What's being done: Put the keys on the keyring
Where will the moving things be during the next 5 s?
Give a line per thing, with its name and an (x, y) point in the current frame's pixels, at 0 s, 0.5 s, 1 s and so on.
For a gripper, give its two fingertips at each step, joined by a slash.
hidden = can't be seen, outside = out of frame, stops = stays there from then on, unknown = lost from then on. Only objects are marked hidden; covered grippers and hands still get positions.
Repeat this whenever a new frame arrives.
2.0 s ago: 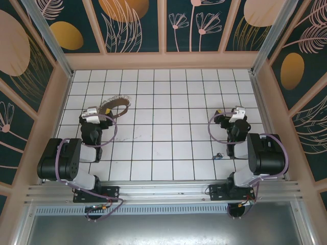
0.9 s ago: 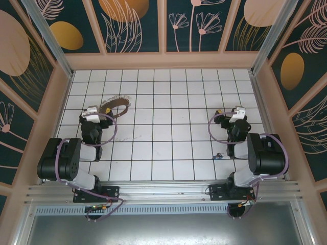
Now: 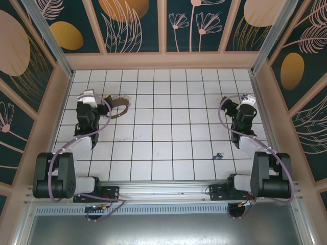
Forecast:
metal key holder with rings: (114, 107) (114, 107) (114, 107) (115, 107) (116, 107) (120, 110) hidden (133, 130) (140, 132) stops
robot's left gripper: (88, 98)/(106, 96) (103, 96)/(117, 92) (114, 106)/(128, 102) (114, 110)/(128, 105) (115, 111)/(129, 107) (116, 118)/(131, 114) (125, 124)/(140, 120) (145, 131)/(159, 128) (162, 129)/(176, 126) (156, 107)/(172, 108) (152, 112)/(168, 116)
robot's right gripper: (228, 98)/(244, 104) (201, 106)/(213, 110) (182, 117)/(194, 120) (183, 117)/(196, 120) (184, 116)/(197, 119) (186, 114)/(198, 117) (186, 113)/(199, 117) (186, 113)/(199, 116) (188, 112)/(203, 116) (188, 114)/(200, 118) (188, 118)/(199, 122)

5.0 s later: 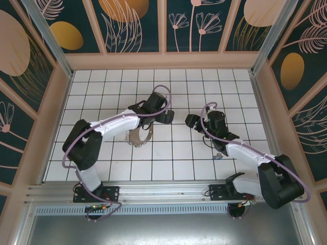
metal key holder with rings: (140, 132) (140, 132) (140, 132) (140, 132) (140, 132) (140, 132) (139, 132) (139, 132) (140, 132) (154, 121) (171, 109)
robot's left gripper: (152, 111)/(169, 115) (153, 115)/(165, 118) (151, 117)/(161, 120) (149, 117)/(158, 119) (147, 119)/(153, 120) (146, 119)/(152, 120) (147, 118)/(151, 119) (145, 118)/(148, 119) (146, 118)/(146, 118) (158, 107)/(158, 107) (167, 95)/(167, 95)
robot's right gripper: (188, 117)/(199, 122) (186, 121)/(196, 125) (185, 121)/(195, 125) (185, 121)/(195, 125) (185, 121)/(195, 125) (185, 121)/(195, 125) (185, 121)/(195, 125) (185, 121)/(195, 126) (185, 121)/(195, 126) (185, 106)/(195, 110) (185, 97)/(191, 100)

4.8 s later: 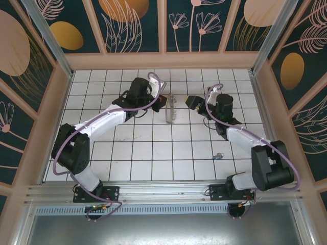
metal key holder with rings: (170, 109) (171, 110) (175, 108) (178, 107) (177, 107) (175, 110) (177, 110) (176, 107) (177, 102) (180, 97) (183, 92)
robot's left gripper: (166, 99)/(166, 99) (172, 93)/(172, 93) (175, 94)/(175, 94) (175, 95)/(175, 95) (176, 95)/(176, 95) (176, 95)/(176, 95) (176, 94)/(176, 94) (174, 88)/(176, 91) (161, 62)/(172, 70) (155, 59)/(168, 64) (169, 67)/(173, 71)
robot's right gripper: (186, 98)/(193, 102) (184, 95)/(188, 97) (183, 94)/(185, 94) (182, 92)/(183, 91) (179, 92)/(180, 91) (179, 94)/(180, 93) (178, 95)/(179, 95) (179, 94)/(179, 94) (184, 86)/(184, 86) (190, 76)/(190, 76) (190, 74)/(190, 74)

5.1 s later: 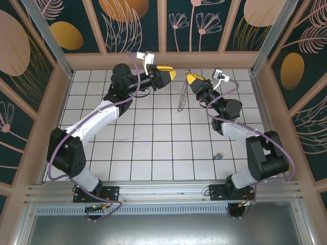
metal key holder with rings: (184, 91) (181, 92) (180, 93) (177, 93) (176, 94) (176, 94) (181, 96) (183, 99) (184, 103) (183, 105) (178, 105)
robot's left gripper: (171, 69)/(174, 72) (175, 72)/(176, 74) (175, 74)/(177, 76) (176, 77)/(177, 78) (176, 77)/(177, 78) (177, 77)/(177, 77) (178, 82)/(178, 82) (180, 87)/(180, 87) stops
robot's right gripper: (189, 75)/(189, 75) (185, 76)/(185, 76) (184, 77)/(184, 77) (182, 78)/(182, 77) (181, 78)/(181, 78) (181, 78)/(181, 77) (190, 79)/(191, 79) (186, 87)/(187, 87) (185, 88)/(186, 88) stops

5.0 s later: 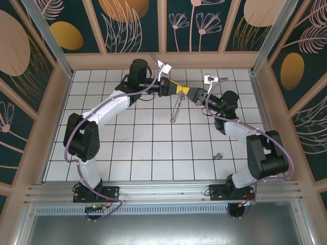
metal key holder with rings: (178, 105) (182, 101) (183, 97) (182, 95) (179, 95) (176, 95) (179, 97) (183, 97) stops
robot's left gripper: (180, 87)/(181, 88) (176, 80)/(179, 82) (177, 75)/(177, 75) (176, 78)/(176, 78) (176, 79)/(177, 79) (177, 80)/(177, 79) (177, 81)/(177, 81) (182, 80)/(182, 80) (183, 86)/(183, 86) (183, 86)/(183, 87) (177, 87)/(179, 86)
robot's right gripper: (183, 88)/(183, 88) (186, 83)/(186, 82) (187, 80)/(187, 80) (185, 79)/(185, 79) (183, 78)/(183, 78) (181, 79)/(181, 79) (183, 79)/(183, 79) (188, 83)/(188, 84) (187, 86)/(187, 86) (187, 86)/(187, 86) (187, 81)/(187, 81)

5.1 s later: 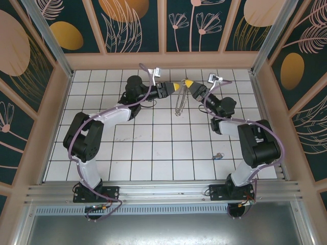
metal key holder with rings: (182, 97) (181, 97) (179, 96) (177, 95) (174, 95) (175, 95) (174, 95) (173, 95) (174, 96) (176, 96) (178, 97)
robot's left gripper: (176, 86)/(178, 86) (175, 80)/(175, 79) (174, 80)/(174, 79) (174, 82)/(174, 81) (174, 82)/(174, 82) (174, 83)/(174, 82) (174, 82)/(174, 82) (174, 81)/(174, 80) (174, 82)/(174, 82) (174, 82)/(174, 82) (175, 86)/(175, 86)
robot's right gripper: (187, 81)/(187, 81) (181, 79)/(181, 79) (181, 79)/(181, 79) (181, 79)/(181, 79) (179, 79)/(179, 79) (178, 79)/(178, 79) (178, 80)/(178, 80) (177, 80)/(177, 80) (177, 80)/(177, 80) (177, 80)/(177, 80) (192, 84)/(193, 86)

